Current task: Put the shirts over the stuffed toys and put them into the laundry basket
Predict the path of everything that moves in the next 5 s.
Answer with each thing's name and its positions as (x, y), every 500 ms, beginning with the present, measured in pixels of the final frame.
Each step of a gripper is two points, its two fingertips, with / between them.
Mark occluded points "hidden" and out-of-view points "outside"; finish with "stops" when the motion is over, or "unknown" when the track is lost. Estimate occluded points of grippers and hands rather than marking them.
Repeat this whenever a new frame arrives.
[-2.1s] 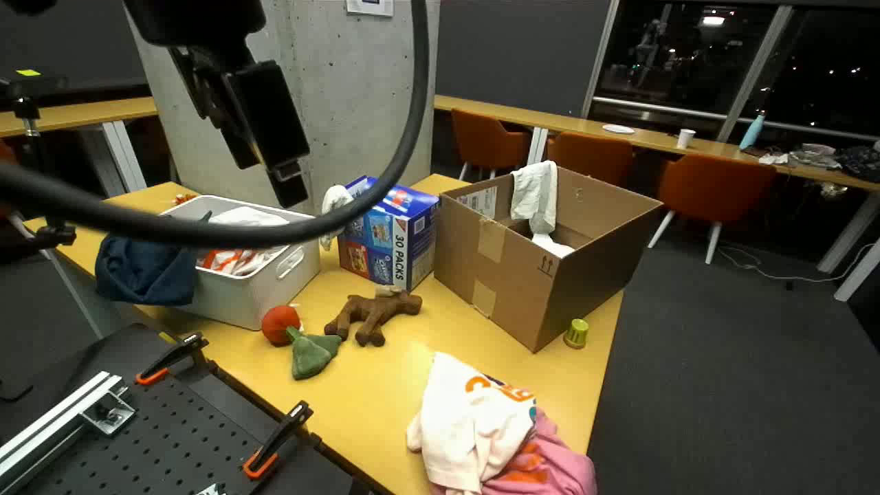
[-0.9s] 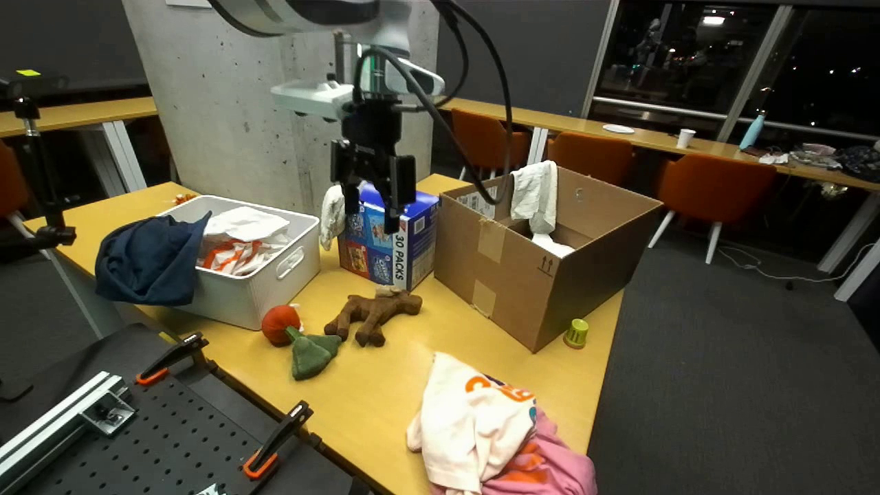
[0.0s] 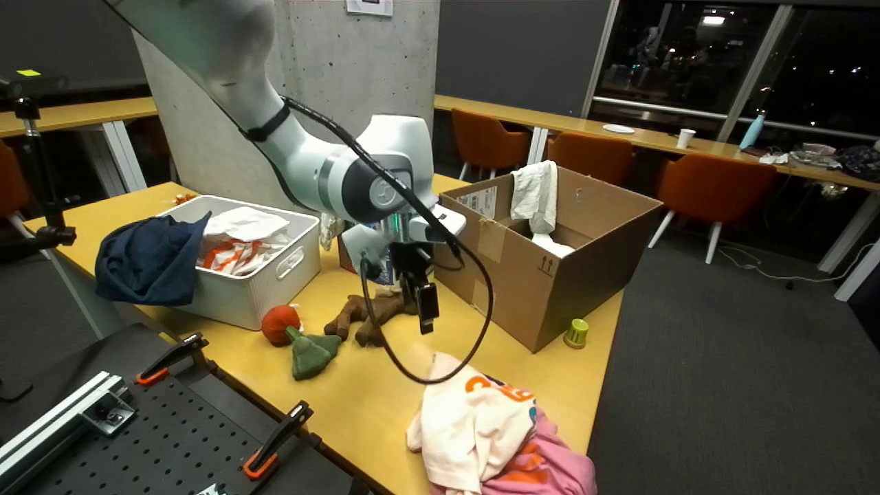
cream printed shirt: (470, 422) (470, 422) (470, 422) (470, 424) (470, 426) (447, 389) (424, 351) (405, 289) (392, 276) (383, 291) (376, 302)
gripper: (427, 332)/(411, 306) (446, 380)/(435, 347) (459, 403)/(449, 367) (463, 423)/(455, 389) (463, 411)/(460, 398) (457, 382)/(456, 381) (428, 313)/(428, 312) (411, 236)/(411, 236) (380, 233)/(380, 233) (378, 254)/(377, 254) (364, 274)/(364, 274)

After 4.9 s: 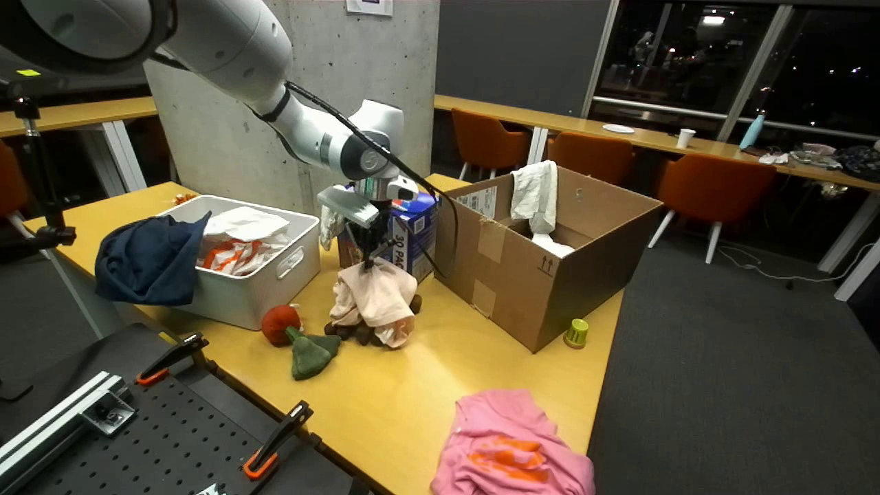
gripper: (369, 267)/(368, 266) (361, 283)/(360, 282) (357, 292)/(356, 291) (373, 303)/(361, 291) (396, 339)/(385, 310) (443, 386)/(436, 347) (432, 430)/(431, 387) (441, 464)/(446, 419) (458, 458)/(464, 417) (466, 454)/(470, 420) (469, 431)/(470, 419)

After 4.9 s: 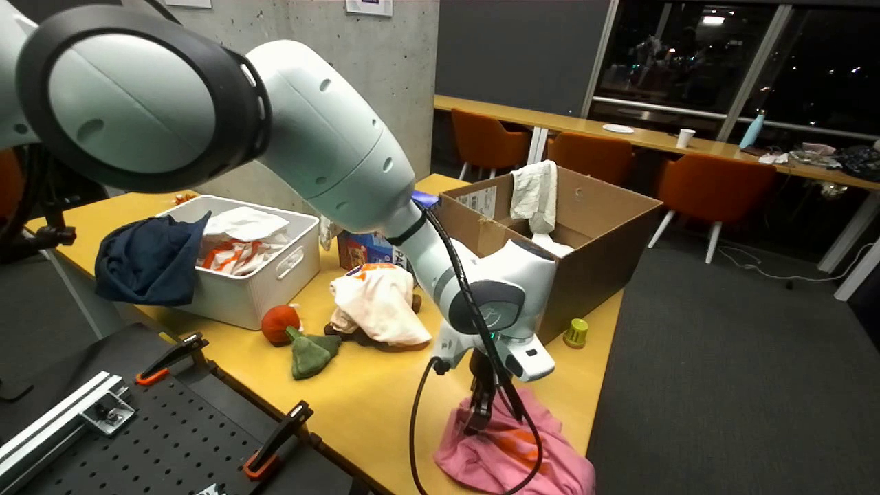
pink shirt with orange print: (514, 448) (500, 433) (442, 386) (368, 335) (327, 313) (314, 334) (316, 345) stops
gripper: (471, 435)/(472, 420) (441, 391)/(442, 389) (386, 332)/(386, 330) (328, 286)/(329, 284) (288, 261)/(289, 260) (282, 264)/(280, 260) (294, 267)/(288, 255) (342, 273)/(335, 256) (374, 285)/(359, 270) (370, 287)/(355, 272) (370, 298)/(360, 286)

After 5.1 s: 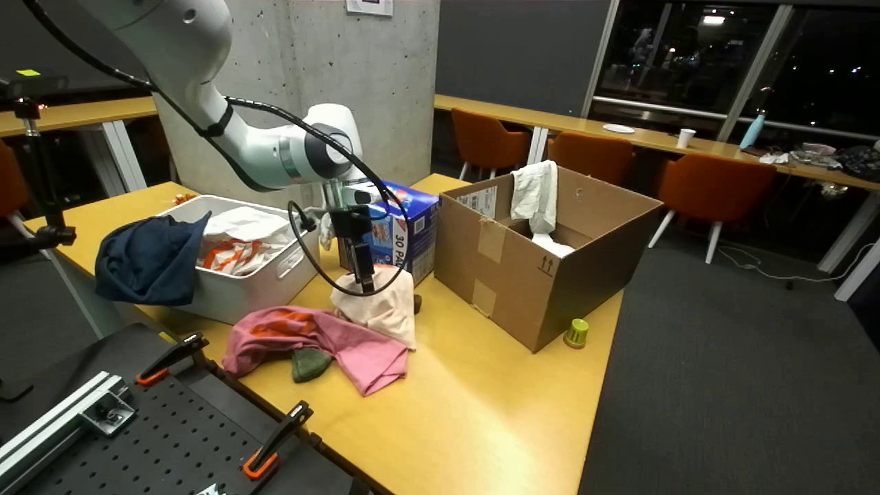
cream printed shirt: (375, 304) (375, 304) (375, 304) (377, 305) (382, 306) (382, 305) (378, 305) (372, 311) (347, 292) (312, 260) (278, 228)
brown plush animal: (371, 316) (371, 316) (371, 316) (372, 316) (377, 316) (378, 316) (373, 314) (367, 318) (346, 300) (316, 270) (286, 239)
gripper: (370, 294)/(362, 283) (379, 277)/(369, 268) (384, 276)/(365, 268) (384, 288)/(363, 280) (409, 288)/(385, 282) (405, 299)/(379, 293) (397, 302)/(384, 299) (389, 307)/(383, 305) (387, 288)/(382, 287) (337, 243)/(334, 245) (302, 208)/(299, 211)

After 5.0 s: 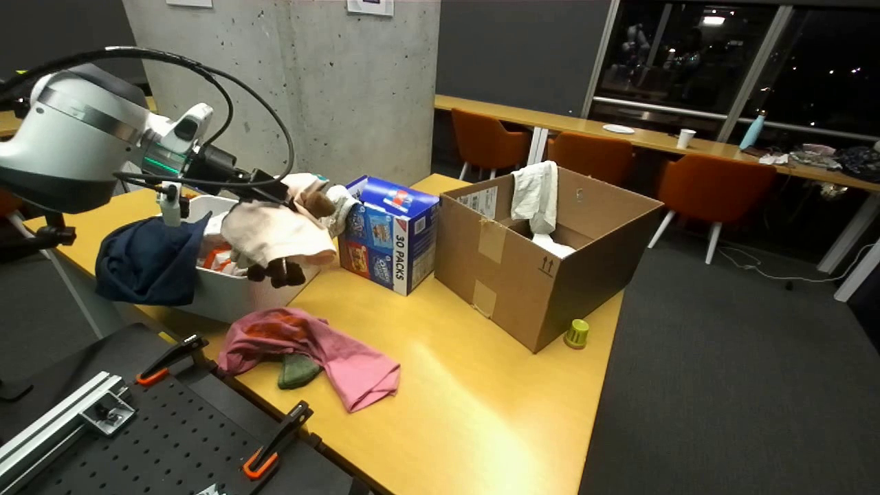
cream printed shirt: (278, 228) (286, 198) (273, 189) (257, 190) (262, 196) (267, 203) (276, 215) stops
brown plush animal: (286, 239) (289, 211) (271, 205) (257, 206) (263, 213) (268, 220) (275, 229) stops
gripper: (302, 208)/(299, 211) (307, 178)/(302, 182) (284, 176)/(278, 182) (268, 176)/(262, 183) (274, 176)/(268, 183) (272, 178)/(263, 189) (277, 165)/(256, 191) (287, 169)/(261, 199) (300, 208)/(268, 233) (305, 231)/(268, 245) (291, 272)/(249, 279)

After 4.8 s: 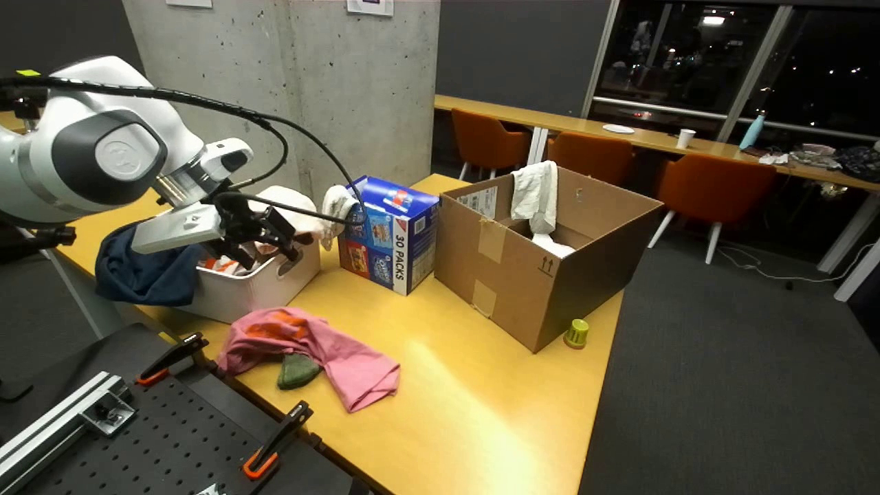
gripper: (294, 256)/(253, 265) (294, 279)/(250, 288) (298, 270)/(255, 285) (298, 270)/(256, 290) (292, 282)/(250, 311) (301, 280)/(260, 313) (288, 290)/(249, 323) (302, 298)/(266, 328) (305, 300)/(274, 327) (303, 311)/(273, 336) (297, 325)/(282, 338)

